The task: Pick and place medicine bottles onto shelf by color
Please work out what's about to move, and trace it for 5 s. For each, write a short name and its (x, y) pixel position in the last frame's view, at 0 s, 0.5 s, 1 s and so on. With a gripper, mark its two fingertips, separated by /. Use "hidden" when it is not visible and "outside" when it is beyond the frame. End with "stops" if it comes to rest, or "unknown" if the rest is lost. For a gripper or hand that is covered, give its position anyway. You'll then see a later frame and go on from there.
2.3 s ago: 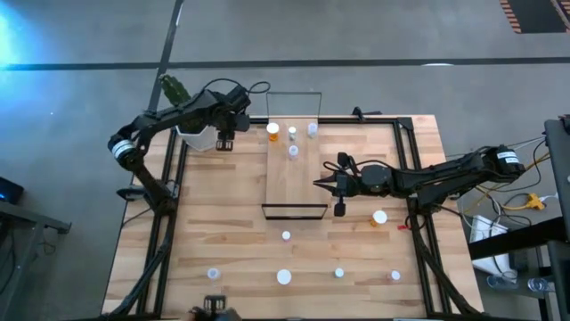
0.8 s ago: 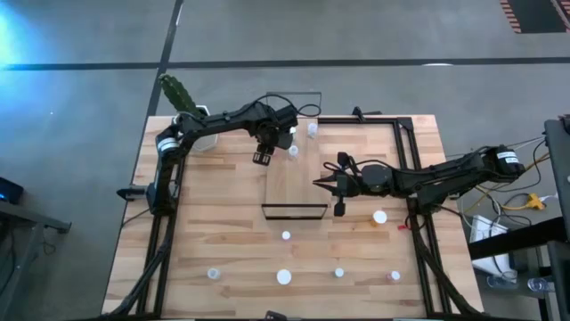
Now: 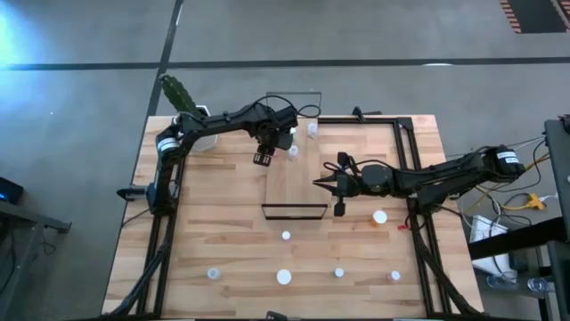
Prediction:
robot's left gripper: (272, 144)/(270, 149) (272, 144)/(270, 150) (271, 142)/(268, 153) (263, 135)/(261, 146) (261, 157)/(260, 160) (243, 174)/(243, 175) (244, 177)/(244, 177) stops
robot's right gripper: (313, 182)/(313, 182) (313, 182)/(313, 182) (313, 182)/(313, 182) (318, 179)/(318, 179) (333, 177)/(333, 177) (347, 221)/(347, 221) (348, 255)/(348, 248) (313, 285)/(310, 264) (286, 290)/(278, 272) (286, 288)/(279, 273) (288, 283)/(282, 270)

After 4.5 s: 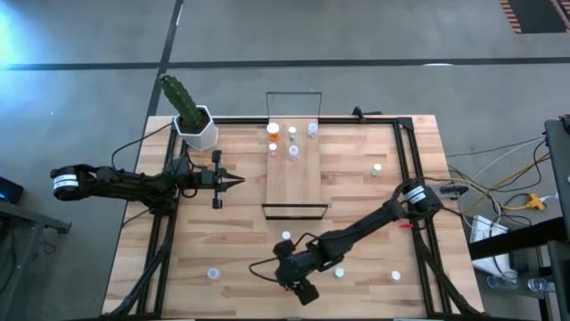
orange pill bottle with white cap: hidden hidden (319, 171) (313, 151) (309, 153) (310, 149) stops
robot's right gripper: (286, 288)/(279, 273) (288, 283)/(282, 270) (316, 177)/(319, 162) (308, 150)/(312, 141) (302, 152)/(307, 143) (305, 148)/(310, 140) (302, 147)/(310, 133) (335, 183)/(338, 176) (361, 228)/(368, 217) (375, 220)/(387, 208) (377, 220)/(384, 214)

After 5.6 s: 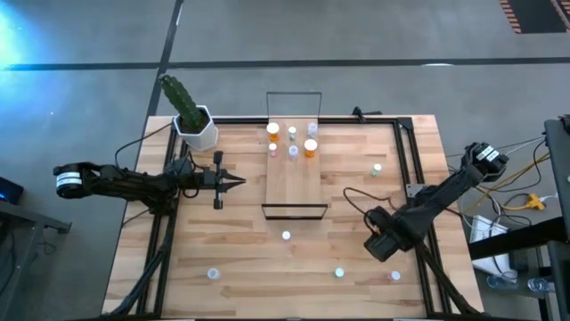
orange pill bottle with white cap: hidden hidden hidden (349, 238) (332, 246) (315, 253) (298, 261) (287, 265) (287, 265) (279, 259) (267, 242)
robot's left gripper: (246, 180)/(246, 180) (246, 180)/(246, 180) (245, 198)/(245, 199) (247, 214)/(247, 215) (265, 240)/(263, 246) (288, 248)/(281, 261) (286, 263)/(278, 274) (287, 261)/(280, 273) (286, 263)/(281, 271) (280, 257)/(276, 266) (255, 232)/(253, 244)
robot's right gripper: (379, 238)/(389, 228) (383, 242)/(392, 232) (371, 240)/(377, 233) (350, 245)/(353, 237) (328, 258)/(328, 250) (305, 276)/(304, 268) (294, 278)/(292, 269) (289, 272)/(288, 263) (289, 272)/(287, 261) (299, 274)/(295, 255) (293, 245)/(293, 226)

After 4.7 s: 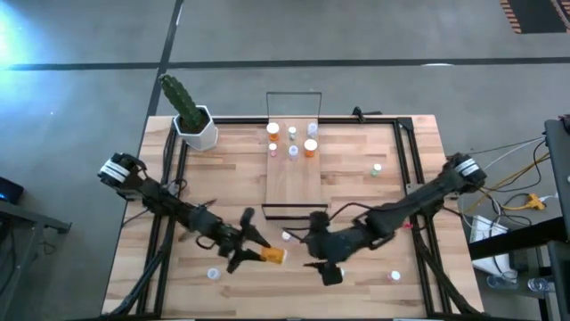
orange pill bottle with white cap: (273, 255) (262, 234) (251, 212) (244, 200) (250, 203) (256, 202) (257, 198) (270, 175) (295, 147) (297, 162) (297, 168)
robot's left gripper: (271, 249)/(268, 260) (251, 225)/(249, 238) (233, 196)/(233, 210) (238, 191)/(237, 205) (245, 194)/(245, 207) (248, 194)/(248, 208) (256, 189)/(257, 206) (259, 187)/(260, 203) (262, 191)/(263, 204) (262, 195)/(262, 205) (258, 195)/(259, 203)
robot's right gripper: (303, 263)/(300, 243) (287, 240)/(287, 222) (282, 217)/(284, 196) (256, 219)/(255, 195) (257, 217)/(255, 193) (256, 213)/(255, 195) (253, 208)/(253, 192) (257, 179)/(260, 165) (284, 147)/(289, 138) (287, 162)/(292, 153) (287, 168)/(290, 160)

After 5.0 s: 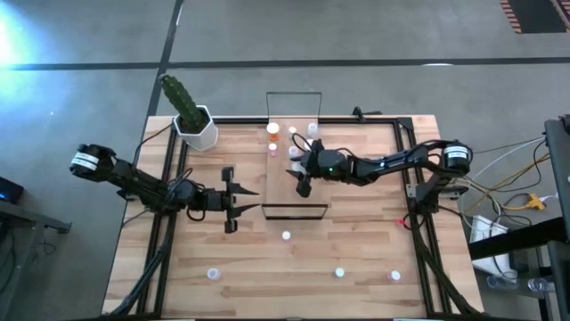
small green bottle with white cap: (338, 273) (338, 273) (338, 273) (338, 273) (338, 273) (338, 273) (338, 273) hidden hidden hidden (305, 233)
robot's left gripper: (258, 195)/(259, 203) (258, 195)/(259, 203) (258, 195)/(259, 203) (260, 197)/(261, 205) (259, 212)/(259, 215) (258, 222)/(258, 223) stops
robot's right gripper: (287, 168)/(290, 160) (280, 167)/(284, 158) (280, 165)/(284, 154) (275, 165)/(280, 150) (302, 190)/(302, 189) (327, 249)/(328, 240) (338, 275)/(340, 256) (339, 278)/(340, 262) (338, 276)/(339, 264) (328, 277)/(327, 269) (295, 185)/(296, 178)

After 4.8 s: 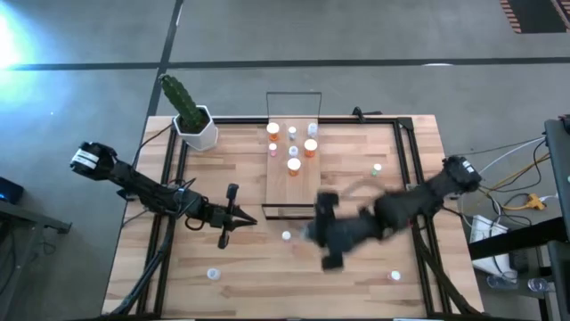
small green bottle with white cap: (305, 233) hidden hidden hidden hidden (276, 160) stops
robot's left gripper: (257, 222)/(257, 223) (257, 222)/(257, 223) (257, 223)/(257, 223) (257, 223)/(257, 223) (257, 223)/(257, 223) (256, 224)/(256, 224) (249, 243)/(248, 243) (229, 255)/(228, 257) (220, 270)/(213, 283) (219, 269)/(214, 279) (218, 241)/(215, 248)
robot's right gripper: (306, 236)/(306, 228) (279, 161)/(280, 155) (272, 160)/(274, 155) (274, 163)/(275, 157) (275, 162)/(277, 155) (277, 162)/(279, 151) (303, 179)/(303, 178) (325, 208)/(325, 208) (326, 218)/(326, 218) stops

